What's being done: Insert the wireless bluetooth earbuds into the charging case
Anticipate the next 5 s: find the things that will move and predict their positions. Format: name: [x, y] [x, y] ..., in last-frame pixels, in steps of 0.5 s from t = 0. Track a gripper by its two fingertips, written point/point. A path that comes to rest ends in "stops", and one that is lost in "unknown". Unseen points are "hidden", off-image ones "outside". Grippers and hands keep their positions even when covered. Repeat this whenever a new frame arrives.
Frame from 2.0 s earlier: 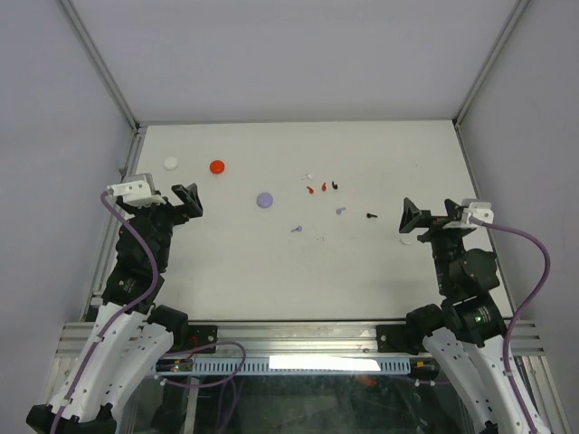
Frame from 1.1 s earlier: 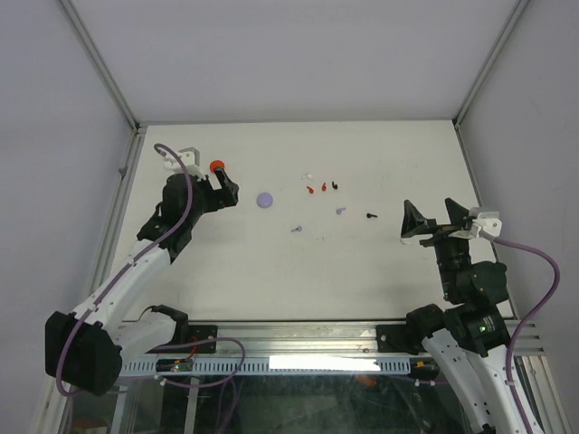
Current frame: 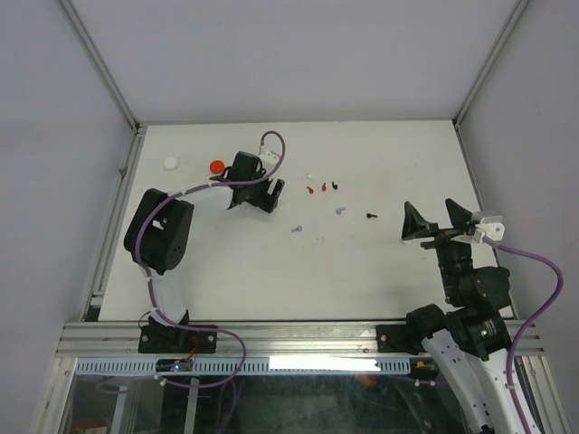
purple charging case: hidden hidden hidden hidden [296, 208] [304, 213] [303, 213] [302, 213] [302, 215] [301, 218] [298, 224]
robot's left gripper: [257, 194]/[277, 205] [260, 199]/[272, 206] [264, 203]/[276, 209] [274, 200]/[286, 207] [290, 206]/[303, 215] [300, 209]/[312, 220] [299, 209]/[312, 220] [297, 208]/[312, 221] [276, 195]/[292, 213] [290, 217]/[295, 231] [298, 222]/[299, 231]
robot's right gripper: [407, 201]/[446, 198] [407, 201]/[446, 198] [398, 200]/[435, 196] [367, 194]/[399, 182] [330, 199]/[352, 185] [303, 205]/[317, 197] [301, 212]/[310, 208] [304, 212]/[306, 211] [304, 206]/[307, 203] [302, 218]/[304, 214] [299, 225]/[300, 221]

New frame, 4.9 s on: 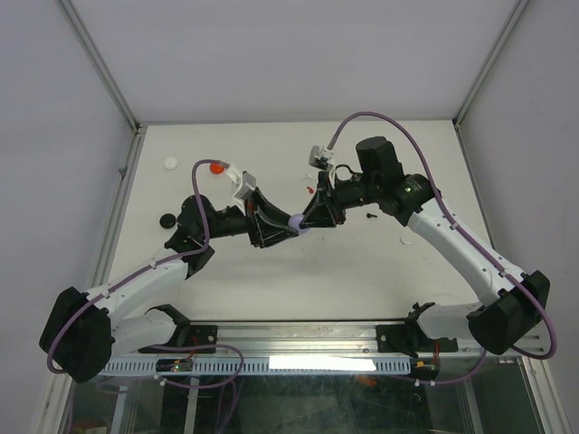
purple charging case: [299, 223] [296, 226] [296, 227] [292, 229] [291, 228] [291, 227] [290, 228] [292, 229] [292, 230] [286, 221] [279, 211]
robot's left gripper: [297, 221]/[299, 231] [298, 225]/[299, 233] [298, 228]/[299, 234] [297, 230]/[297, 236] [294, 227]/[295, 233] [294, 228]/[295, 234] [292, 229]/[293, 236] [295, 230]/[296, 236] [295, 231]/[296, 237] [294, 235]/[295, 241] [291, 231]/[292, 237]
robot's right gripper: [300, 224]/[300, 220] [297, 227]/[297, 223] [297, 228]/[297, 223] [296, 230]/[297, 218] [294, 231]/[296, 214] [294, 227]/[297, 209] [295, 226]/[299, 208] [295, 232]/[299, 212] [295, 230]/[299, 211] [297, 226]/[302, 207] [297, 227]/[303, 206]

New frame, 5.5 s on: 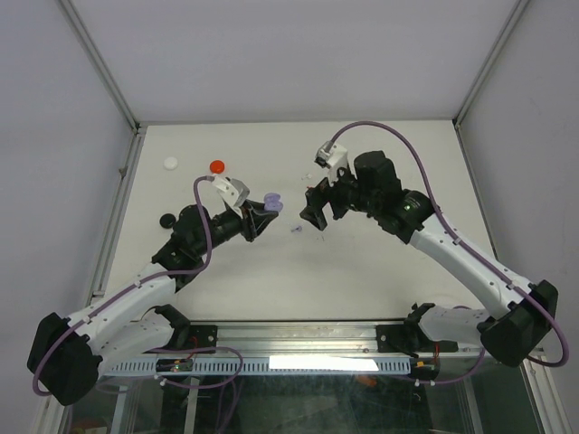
purple charging case: [273, 203] [254, 190] [249, 187] [250, 189] stops
robot's left gripper: [272, 207]/[277, 211] [252, 194]/[257, 198] stops
robot's right gripper: [301, 213]/[323, 191] [303, 215]/[330, 204] [293, 221]/[320, 210] [292, 226]/[317, 214] [297, 231]/[322, 219] [295, 228]/[313, 219] [294, 226]/[305, 222] [295, 228]/[303, 225] [296, 228]/[302, 226] [298, 229]/[301, 227] [299, 200]/[303, 199]

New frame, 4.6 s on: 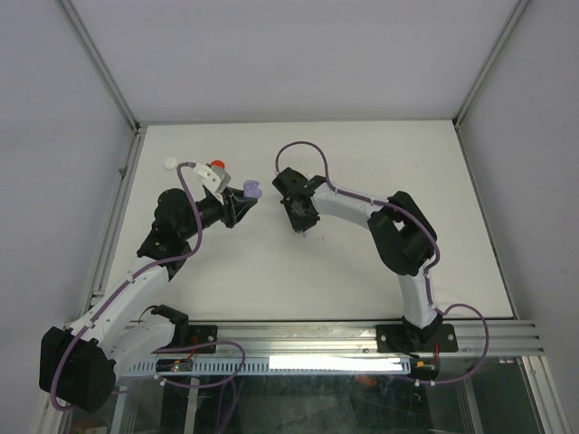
purple earbud: [302, 233] hidden hidden [259, 193] hidden hidden hidden hidden [255, 199] [252, 195] [251, 193]
robot's right gripper: [300, 229]/[304, 228] [298, 192]/[302, 190] [289, 172]/[293, 171] [264, 186]/[267, 183] [251, 193]/[254, 190] [249, 196]/[252, 192] [249, 195]/[252, 191] [249, 199]/[251, 195] [246, 207]/[258, 192] [268, 194]/[285, 177] [318, 193]/[337, 186]

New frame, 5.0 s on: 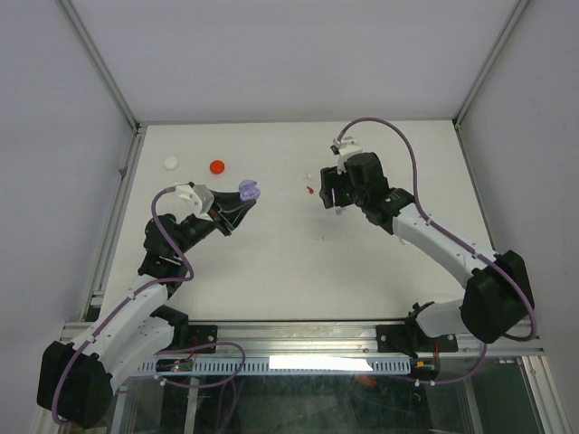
purple charging case: [249, 190] [249, 189] [249, 189] [249, 189] [249, 189] [249, 189] [249, 189] [251, 191] [253, 193] [255, 195] [258, 198]
robot's left gripper: [250, 193]/[254, 198] [249, 192]/[254, 197] [249, 192]/[254, 198] [250, 192]/[254, 197] [250, 192]/[254, 198] [250, 192]/[254, 198] [250, 192]/[254, 198] [251, 194]/[255, 199] [251, 194]/[256, 200] [255, 198]/[259, 204] [258, 201]/[262, 207]
robot's right gripper: [321, 193]/[340, 187] [328, 201]/[346, 200] [328, 202]/[345, 201] [327, 210]/[344, 209] [317, 221]/[332, 219] [329, 211]/[339, 209] [331, 211]/[339, 209] [332, 211]/[338, 210] [332, 213]/[336, 211] [321, 188]/[325, 186] [300, 180]/[304, 177]

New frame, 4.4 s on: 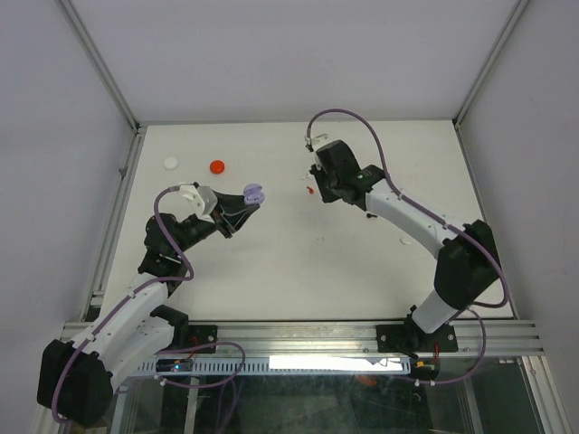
purple charging case: [254, 194] [257, 197] [260, 200] stops
robot's left gripper: [254, 197]/[258, 203] [258, 201]/[262, 207] [261, 204]/[264, 210] stops
robot's right gripper: [324, 192]/[328, 190] [304, 179]/[307, 176] [279, 192]/[282, 188] [266, 195]/[269, 190] [263, 199]/[265, 194] [263, 199]/[266, 194] [263, 202]/[265, 198] [263, 205]/[266, 200] [258, 211]/[264, 202] [264, 207]/[282, 186] [263, 207]/[283, 186]

